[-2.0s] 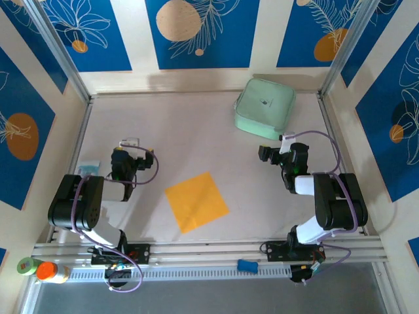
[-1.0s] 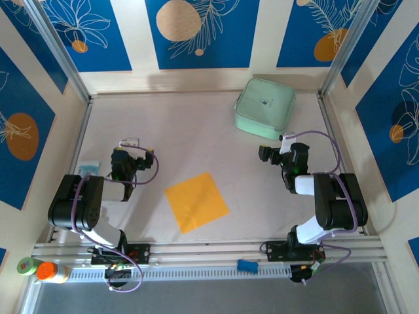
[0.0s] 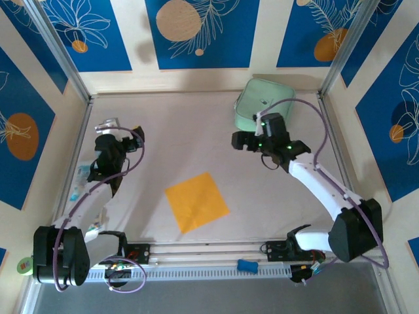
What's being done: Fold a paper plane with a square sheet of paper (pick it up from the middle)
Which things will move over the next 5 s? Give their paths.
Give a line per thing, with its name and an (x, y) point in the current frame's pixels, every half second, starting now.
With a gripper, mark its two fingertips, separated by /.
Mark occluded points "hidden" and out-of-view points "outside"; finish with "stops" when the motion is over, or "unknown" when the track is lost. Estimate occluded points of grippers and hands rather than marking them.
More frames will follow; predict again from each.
orange square sheet of paper: (197, 202) (197, 202) (197, 199) (200, 182) (200, 175) stops
robot's left gripper: (112, 133)/(135, 128) (118, 140)/(140, 134) (122, 142)/(143, 136) (132, 143)/(152, 138) (150, 151)/(169, 146) (180, 162)/(202, 165) (191, 167)/(213, 169) (194, 169)/(213, 171) (194, 171)/(213, 173) stops
robot's right gripper: (237, 138)/(258, 138) (200, 175)/(217, 174) (192, 183)/(208, 182) (200, 166)/(216, 169) (205, 153)/(220, 159) (241, 142)/(260, 153) (252, 145)/(271, 157) (251, 146)/(270, 158) stops

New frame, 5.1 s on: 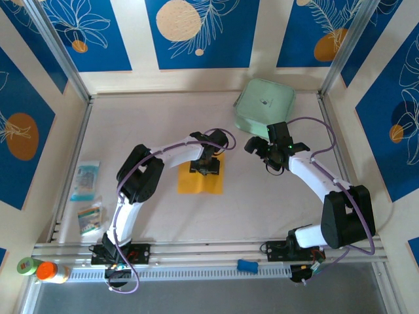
orange square sheet of paper: (201, 173) (204, 171) (207, 170) (209, 169) (207, 173) stops
robot's left gripper: (198, 172)/(212, 173) (204, 170)/(210, 171) (212, 159)/(215, 158) (202, 166)/(207, 165) (198, 173)/(202, 172) (197, 174)/(202, 172) (189, 174)/(200, 172) (190, 176)/(199, 174) (190, 176)/(200, 175) (190, 177)/(202, 176) (189, 178)/(203, 177)
robot's right gripper: (251, 148)/(269, 160) (251, 148)/(270, 160) (243, 144)/(259, 154) (223, 156)/(235, 162) (214, 164)/(215, 164) (213, 171)/(213, 171) (213, 170)/(214, 171) (213, 164)/(216, 166) (226, 162)/(231, 164) stops

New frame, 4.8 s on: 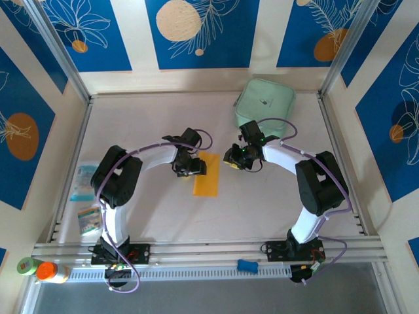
robot's left gripper: (189, 177)/(202, 176) (189, 178)/(202, 178) (188, 179)/(202, 178) (188, 179)/(202, 178) (189, 178)/(203, 177) (194, 165)/(206, 164) (207, 174)/(211, 173) (205, 175)/(208, 174) (196, 179)/(198, 178) (201, 174)/(203, 173) (195, 187)/(197, 187)
robot's right gripper: (226, 161)/(231, 164) (225, 163)/(230, 166) (217, 169)/(219, 170) (215, 170)/(216, 171) (217, 173)/(217, 173) stops

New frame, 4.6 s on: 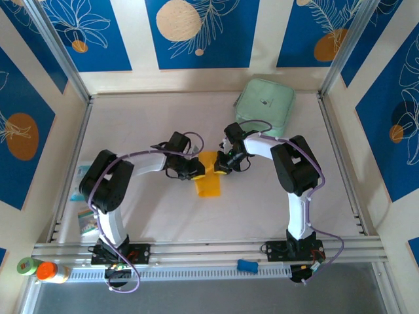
robot's left gripper: (202, 176)/(205, 175) (191, 190)/(194, 190) (205, 185)/(207, 184) (200, 194)/(202, 193) (192, 196)/(194, 196) (204, 172)/(206, 171) (199, 169)/(201, 168) (197, 164)/(199, 163) (199, 166)/(201, 165) (192, 159)/(194, 157) (201, 160)/(203, 158)

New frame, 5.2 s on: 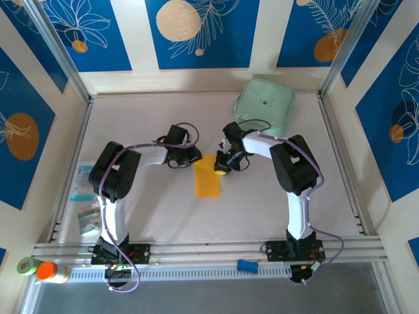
robot's left gripper: (198, 159)/(200, 158) (191, 153)/(193, 152) (202, 155)/(204, 154) (195, 149)/(197, 148) (199, 158)/(202, 157) (203, 164)/(206, 162) (203, 163)/(206, 161) (202, 168)/(205, 166) stops
robot's right gripper: (218, 175)/(219, 175) (218, 175)/(218, 175) (218, 175)/(218, 175) (218, 175)/(218, 175) (217, 171)/(218, 171) (219, 164)/(223, 165) (224, 175)/(232, 179) (221, 179)/(227, 182) (219, 183)/(224, 185) (218, 183)/(221, 185) (222, 186)/(222, 186)

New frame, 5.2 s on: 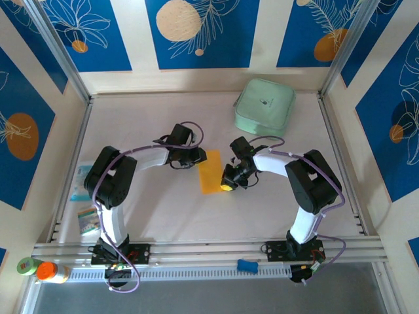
robot's left gripper: (201, 161)/(205, 159) (200, 164)/(203, 163) (200, 164)/(203, 163) (200, 164)/(202, 163) (200, 164)/(202, 163) (200, 164)/(202, 163) (200, 164)/(202, 163) (200, 164)/(202, 163) (200, 164)/(203, 163) (184, 149)/(188, 147) (186, 160)/(189, 158)
robot's right gripper: (224, 187)/(224, 187) (223, 185)/(223, 185) (210, 175)/(210, 175) (207, 174)/(207, 174) (206, 174)/(206, 174) (205, 174)/(205, 174) (206, 174)/(206, 174) (206, 173)/(206, 173) (205, 173)/(205, 173) (201, 170)/(207, 173) (201, 170)/(207, 173)

